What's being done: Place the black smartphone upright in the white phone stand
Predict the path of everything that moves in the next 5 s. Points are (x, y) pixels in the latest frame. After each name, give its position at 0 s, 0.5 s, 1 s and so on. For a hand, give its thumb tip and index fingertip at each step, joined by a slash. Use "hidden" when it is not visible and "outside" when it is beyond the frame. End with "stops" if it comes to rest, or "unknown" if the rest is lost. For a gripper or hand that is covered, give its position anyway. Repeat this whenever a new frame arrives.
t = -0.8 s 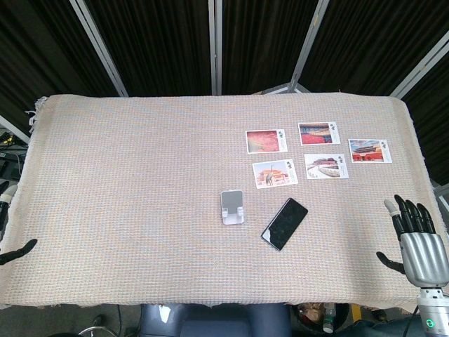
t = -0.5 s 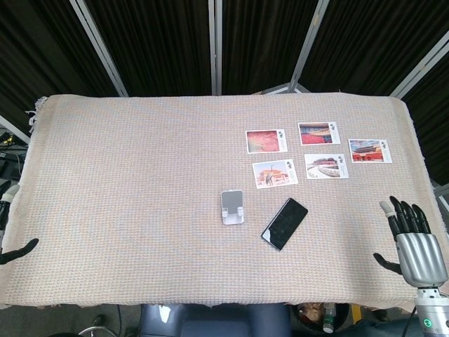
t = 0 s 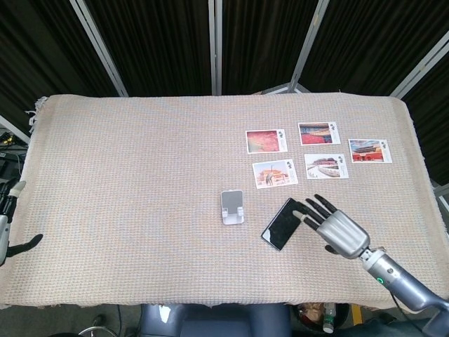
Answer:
black smartphone: (285, 224) (285, 224) (285, 224) (287, 226) (292, 204) (265, 185) (239, 191) (243, 191) (240, 195) (238, 196) (235, 195)
left robot hand: (42, 235)/(25, 182) (46, 233)/(30, 181) (46, 233)/(31, 181) (47, 233)/(33, 182) (49, 234)/(35, 182) (47, 234)/(32, 182) (41, 233)/(24, 181) (43, 233)/(27, 181) stops
right robot hand: (326, 247)/(294, 212) (302, 239)/(268, 225) (300, 237)/(261, 222) (297, 232)/(269, 226) (302, 210)/(274, 210) (275, 188)/(250, 187) (250, 192)/(226, 192) (254, 192)/(229, 192) (252, 197)/(227, 196) (249, 198)/(224, 198) (248, 199)/(210, 208)

